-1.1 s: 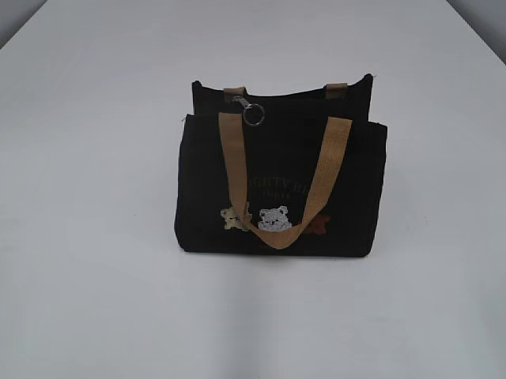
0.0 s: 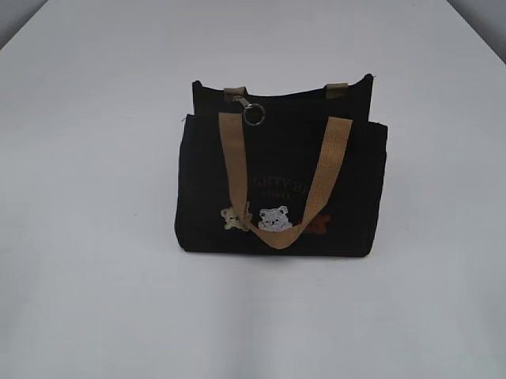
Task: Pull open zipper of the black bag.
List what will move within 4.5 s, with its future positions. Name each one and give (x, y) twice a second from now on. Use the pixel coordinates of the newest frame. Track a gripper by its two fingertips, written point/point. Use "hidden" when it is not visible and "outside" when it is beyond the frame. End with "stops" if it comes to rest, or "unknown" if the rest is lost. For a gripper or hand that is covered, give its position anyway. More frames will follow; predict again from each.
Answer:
metal ring zipper pull: (250, 111) (250, 111) (251, 108) (253, 99) (322, 90) (356, 112) stops
robot's left gripper: outside (90, 111)/(107, 126) (194, 148)/(210, 165) (214, 156)/(216, 158) (215, 155)/(217, 158) (164, 189)/(191, 197) outside outside stops
robot's right gripper: outside outside (443, 90)/(475, 72) (248, 114)/(260, 96) (380, 95)/(380, 95) (427, 127)/(458, 128) outside outside stops

